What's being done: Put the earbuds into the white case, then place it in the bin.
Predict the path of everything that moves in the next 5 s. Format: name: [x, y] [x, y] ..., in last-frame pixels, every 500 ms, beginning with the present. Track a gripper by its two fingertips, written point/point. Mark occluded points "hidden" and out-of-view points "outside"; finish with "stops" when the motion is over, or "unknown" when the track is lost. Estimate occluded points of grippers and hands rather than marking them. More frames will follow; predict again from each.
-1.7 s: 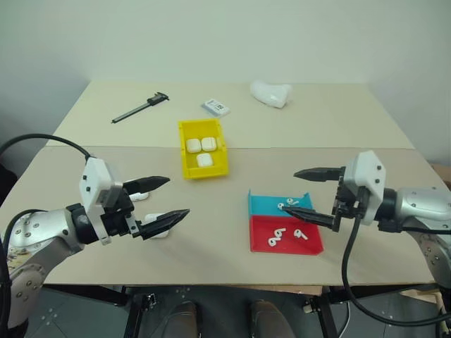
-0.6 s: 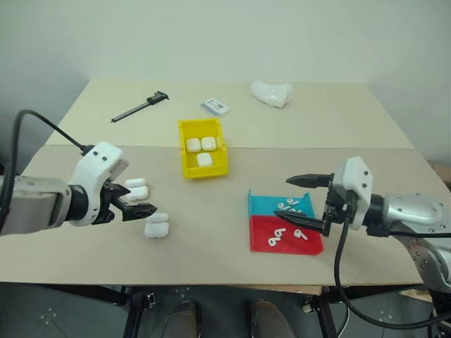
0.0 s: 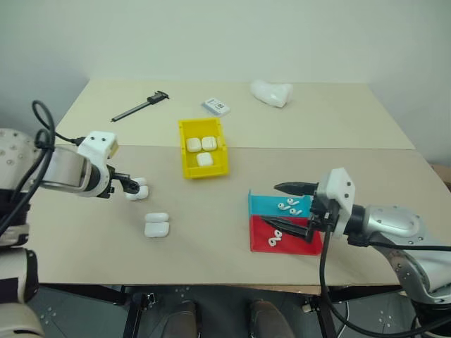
white earbud charging case: [137, 189] [137, 189] [137, 189] [137, 189] [137, 189] [138, 177] [142, 146] [164, 124] [193, 142] [223, 159] [229, 165]
left gripper: [128, 181]/[140, 190] [123, 183]/[145, 189] [118, 186]/[151, 187] [121, 191]/[154, 191] [123, 195]/[157, 194] [127, 182]/[159, 181] [134, 151]/[161, 152] [157, 127]/[182, 133] [189, 140]/[210, 157] [220, 153]/[238, 181] [227, 158]/[244, 188]
right gripper: [273, 187]/[261, 217] [264, 188]/[249, 218] [254, 190]/[237, 218] [256, 188]/[240, 217] [258, 187]/[242, 215] [260, 186]/[244, 215] [263, 186]/[246, 215] [267, 189]/[252, 217] [278, 206]/[268, 227] [288, 222]/[284, 237] [283, 230]/[281, 243]

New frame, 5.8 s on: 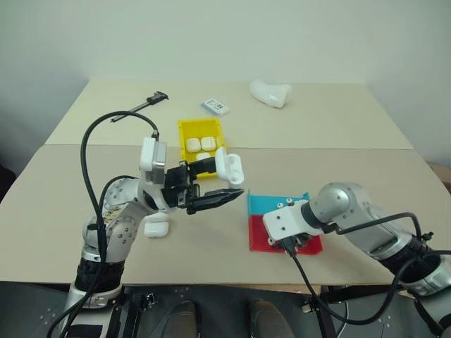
white earbud charging case: [230, 168] [229, 168] [230, 166] [241, 156] [246, 152] [244, 156] [243, 156] [240, 154] [237, 154] stops
white earbud: [273, 242] hidden [260, 219] [254, 164] [249, 131] [249, 139] [249, 149] [245, 146] [242, 145] stops
left gripper: [228, 161]/[245, 190] [227, 161]/[244, 191] [228, 160]/[245, 189] [237, 151]/[254, 181] [242, 147]/[259, 178] [241, 150]/[257, 181] [240, 151]/[257, 182] [237, 149]/[255, 179] [234, 149]/[252, 178] stops
right gripper: [272, 235]/[274, 246] [270, 236]/[270, 243] [259, 214]/[256, 223] [253, 158]/[249, 166] [248, 125]/[242, 134] [249, 129]/[242, 142] [260, 121]/[247, 151] [281, 136]/[273, 160] [273, 187]/[278, 201] [278, 195]/[279, 205] [282, 192]/[281, 199]

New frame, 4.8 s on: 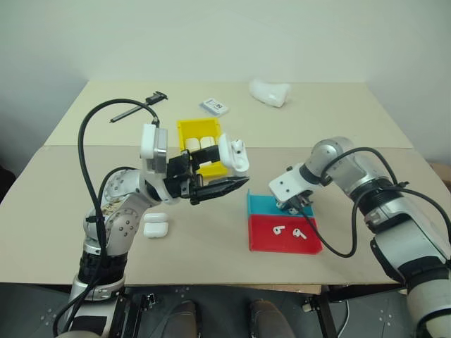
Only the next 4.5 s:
white earbud charging case: [234, 154] [235, 151] [235, 147] [240, 147] [242, 149] [242, 151] [254, 167] [258, 170] [225, 141] [206, 135]
white earbud: [238, 146] [239, 143] [239, 140] [244, 140] [246, 142] [247, 143] [258, 160] hidden hidden hidden
white earbud: [283, 206] [286, 173] [288, 131] [265, 132] [250, 151] [249, 158] [259, 173] hidden hidden hidden
left gripper: [230, 149]/[249, 178] [231, 146]/[250, 176] [231, 143]/[250, 172] [237, 143]/[255, 172] [239, 145]/[256, 175] [240, 146]/[256, 176] [251, 161]/[265, 191] [253, 163]/[267, 190] [216, 138]/[237, 151] [192, 130]/[220, 133]
right gripper: [281, 199]/[280, 208] [286, 167]/[282, 174] [292, 125]/[285, 132] [268, 127]/[260, 136] [252, 143]/[245, 160] [256, 148]/[249, 178] [268, 134]/[268, 137] [265, 155]/[264, 158] [267, 165]/[267, 168] [262, 166]/[262, 168]

